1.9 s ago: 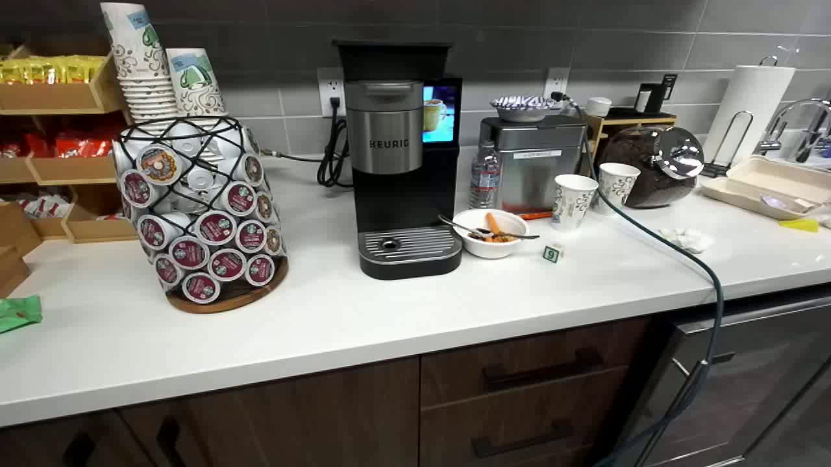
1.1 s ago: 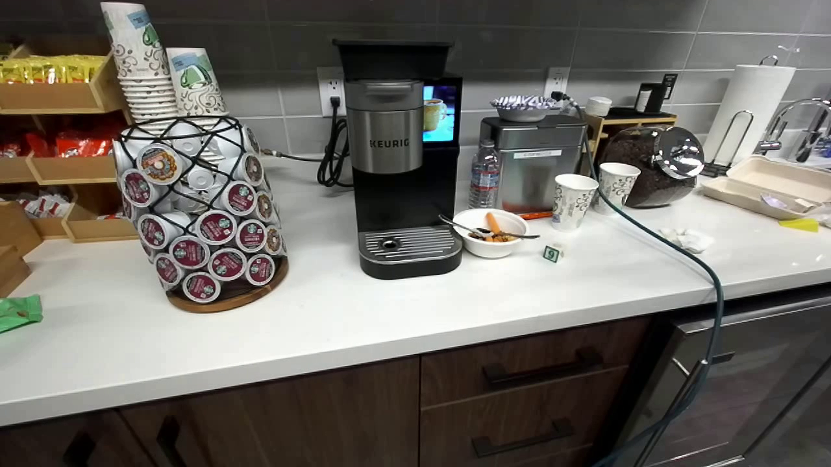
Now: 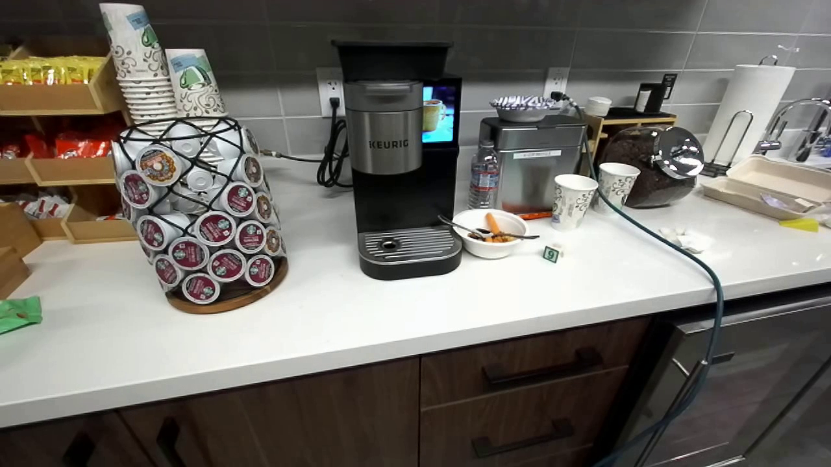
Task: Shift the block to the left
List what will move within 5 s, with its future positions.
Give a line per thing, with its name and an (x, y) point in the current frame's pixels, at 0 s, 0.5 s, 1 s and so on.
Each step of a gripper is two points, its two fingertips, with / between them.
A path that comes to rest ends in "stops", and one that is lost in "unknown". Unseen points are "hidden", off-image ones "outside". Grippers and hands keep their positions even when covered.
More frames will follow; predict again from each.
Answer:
red and white letter block: (802, 205) (802, 205) (802, 205) (802, 205) (802, 205) (802, 205) (802, 205) (802, 204) (801, 204) (800, 192) (794, 182)
gripper: outside outside outside/(824, 137) outside outside outside/(818, 181) outside/(817, 188) (823, 188)/(795, 197) (818, 200)/(791, 207) (809, 204)/(792, 208) (807, 191)/(795, 195)

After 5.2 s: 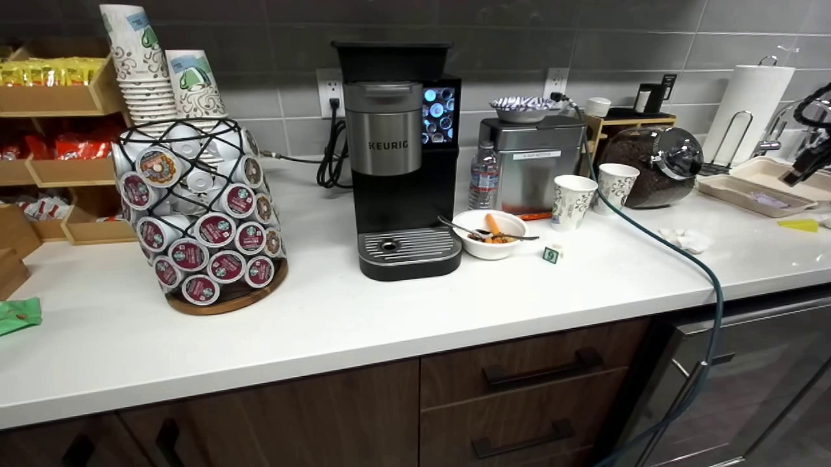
red and white letter block: (792, 178) (795, 170) (798, 168) (756, 161) (663, 179) (622, 191) (596, 198) (576, 205) (566, 214) (556, 223) (552, 231)
gripper: (801, 180)/(792, 183) (796, 172)/(795, 177) (822, 170)/outside (762, 164)/(774, 171) (658, 174)/(676, 184) (599, 193)/(617, 205) (582, 181)/(598, 192) (569, 204)/(584, 215) (547, 222)/(561, 233) (541, 219)/(555, 230) (548, 222)/(563, 233)

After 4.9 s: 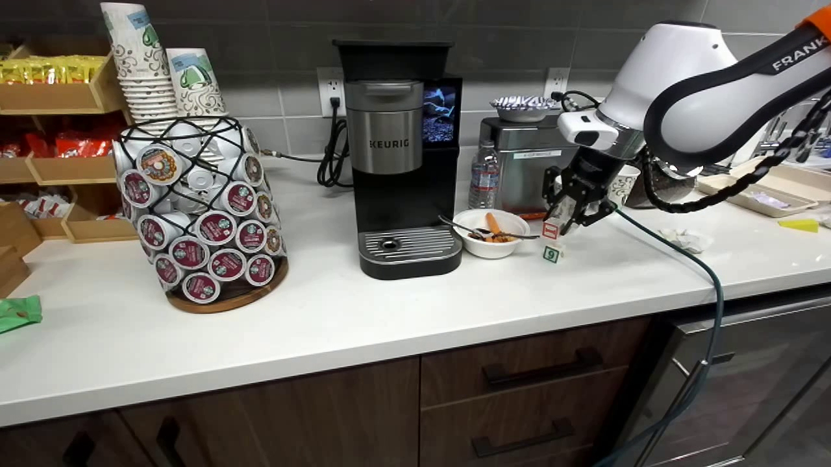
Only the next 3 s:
gripper: (547, 221)/(562, 232) (549, 224)/(564, 234) (551, 228)/(566, 239) (551, 231)/(567, 242) (544, 215)/(577, 239) (566, 205)/(613, 229) (626, 185)/(676, 220)

